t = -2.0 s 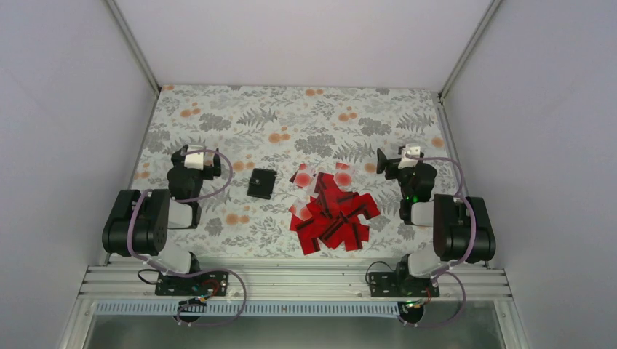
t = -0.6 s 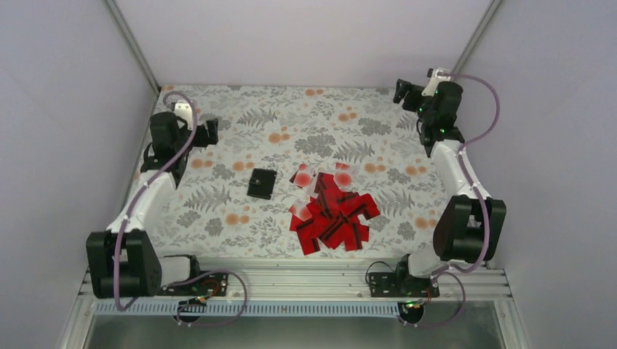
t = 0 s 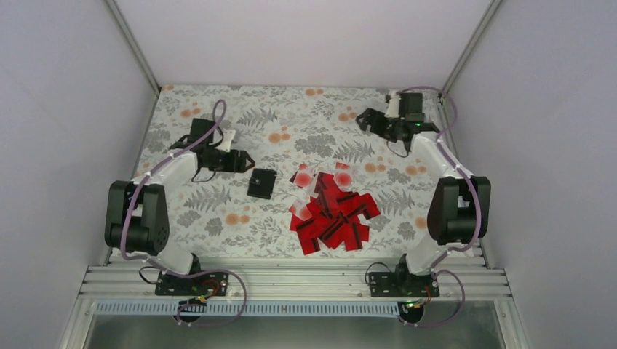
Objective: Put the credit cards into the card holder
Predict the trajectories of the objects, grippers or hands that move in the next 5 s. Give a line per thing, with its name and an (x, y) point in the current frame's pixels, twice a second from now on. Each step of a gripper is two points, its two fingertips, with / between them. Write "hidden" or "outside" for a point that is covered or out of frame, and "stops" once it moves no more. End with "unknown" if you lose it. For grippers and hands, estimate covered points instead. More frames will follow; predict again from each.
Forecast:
black card holder: (261, 183) (261, 183) (261, 183) (263, 182) (272, 156) (285, 142) (285, 134) (291, 132) (299, 141) (304, 142) (306, 145)
robot's left gripper: (237, 163)/(254, 164) (246, 180)/(263, 181) (249, 186)/(264, 188) (256, 184)/(257, 184) (265, 160)/(267, 160) (275, 147)/(277, 147) (277, 140)/(278, 140) (281, 138)/(283, 138) (284, 147)/(306, 147) (274, 143)/(297, 148) (291, 146)/(305, 151)
robot's right gripper: (357, 119)/(378, 128) (310, 143)/(330, 146) (290, 160)/(305, 160) (290, 160)/(302, 161) (285, 155)/(301, 158) (297, 137)/(305, 142) (296, 129)/(301, 136) (294, 119)/(296, 125) (295, 130)/(296, 131) (299, 131)/(301, 133) (301, 135)/(303, 137)

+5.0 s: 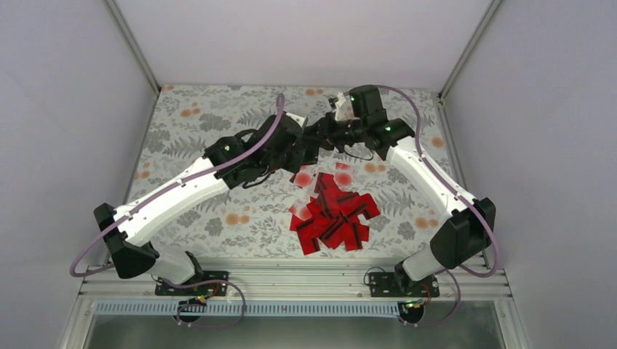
black card holder: (307, 146) (308, 149) (308, 152) (308, 155) (309, 157) (309, 158) (305, 158) stops
robot's left gripper: (290, 144)/(305, 150) (291, 147)/(306, 155) (291, 154)/(299, 158) (285, 152)/(301, 162) (299, 154)/(306, 160) (299, 153)/(300, 153) (267, 146)/(268, 146) (276, 144)/(297, 154) (289, 153)/(305, 162) (291, 155)/(304, 163) (293, 155)/(297, 158)
robot's right gripper: (301, 136)/(303, 137) (303, 140)/(305, 142) (304, 141)/(306, 143) (304, 144)/(306, 146) (303, 146)/(305, 148) (302, 145)/(304, 147) (300, 149)/(302, 151) stops

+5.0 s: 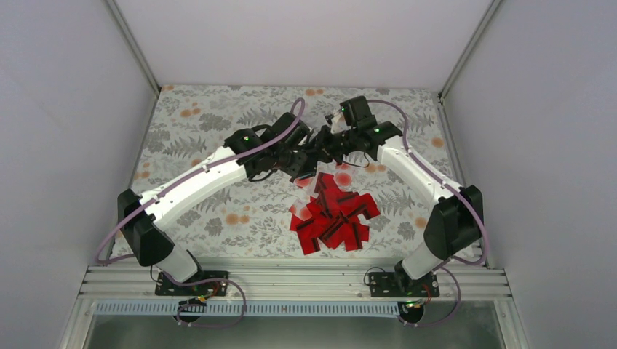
black card holder: (304, 161) (304, 161) (303, 161) (299, 164) (296, 175) (297, 175) (297, 174) (272, 188) (260, 197) stops
robot's left gripper: (292, 155)/(297, 158) (296, 157)/(296, 157) (261, 165)/(261, 165) (248, 142)/(274, 150) (275, 147)/(288, 155) (281, 157)/(286, 160) (283, 157)/(284, 158) (258, 179)/(259, 178) (243, 193)/(249, 187) (226, 182)/(251, 174) (234, 199)/(252, 196)
robot's right gripper: (302, 152)/(304, 154) (302, 152)/(304, 154) (299, 151)/(301, 153) (293, 154)/(294, 155) (290, 168)/(290, 169) (289, 167)/(290, 167) (287, 159)/(289, 161) (292, 160)/(307, 166) (289, 172)/(304, 179) (273, 185)/(289, 190) (267, 201)/(281, 207)

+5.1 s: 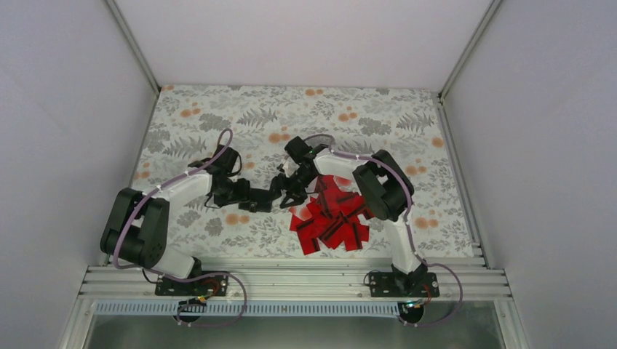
robot's left gripper: (234, 200)/(251, 197) (240, 203)/(255, 199) (257, 213)/(270, 207) (260, 189)/(279, 187) (238, 191)/(255, 190) (240, 200)/(254, 198) (246, 199)/(257, 197) (245, 201)/(256, 199) (244, 202)/(255, 200) (246, 198)/(256, 197) (251, 204)/(260, 202)
robot's right gripper: (267, 202)/(281, 207) (259, 193)/(273, 199) (258, 174)/(271, 180) (268, 160)/(280, 165) (259, 173)/(270, 177) (254, 185)/(256, 186) (267, 198)/(268, 199) (273, 200)/(275, 200) (283, 199)/(284, 199) (269, 178)/(271, 179) (267, 193)/(268, 194)

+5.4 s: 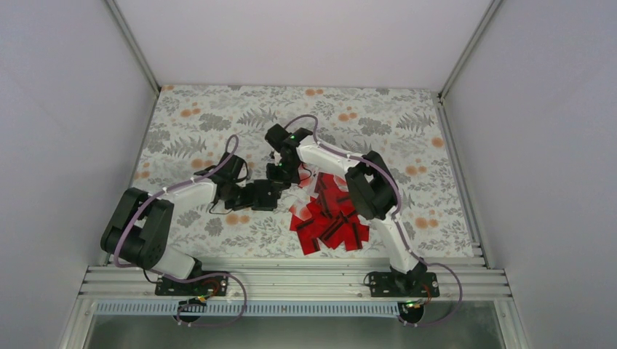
robot's left gripper: (252, 204)/(261, 202) (251, 198)/(262, 197) (261, 193)/(279, 197) (270, 197)/(289, 207) (273, 195)/(287, 204) (268, 198)/(282, 206) (270, 198)/(285, 206) (253, 204)/(277, 216) (256, 198)/(281, 210) (260, 192)/(286, 205) (253, 189)/(279, 200)
robot's right gripper: (273, 191)/(274, 191) (282, 197)/(283, 197) (285, 199)/(287, 200) (286, 200)/(287, 200) (286, 201)/(287, 201) (286, 201)/(287, 201) (287, 200)/(288, 201) stops

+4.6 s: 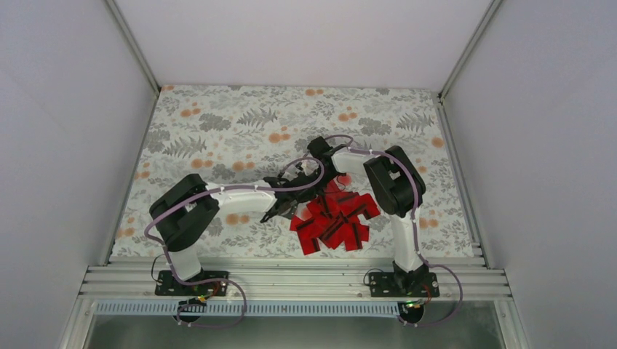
black card holder: (274, 193) (273, 190) (273, 189) (272, 190) (269, 195) (269, 202) stops
robot's left gripper: (260, 191)/(285, 204) (253, 188)/(279, 198) (245, 181)/(272, 187) (247, 175)/(257, 176) (251, 187)/(251, 187) (251, 197)/(252, 197) (248, 209)/(258, 204) (236, 182)/(253, 178) (262, 168)/(276, 173) (312, 176)/(322, 183) (346, 192)/(353, 197)
robot's right gripper: (291, 201)/(292, 202) (291, 201)/(292, 202) (291, 202)/(292, 202) (291, 202)/(292, 202) (290, 196)/(291, 196) (284, 188)/(285, 189) (275, 198)/(276, 198) (276, 200)/(277, 200) (295, 179)/(302, 180) (353, 194)/(363, 201) (358, 204)/(365, 215)

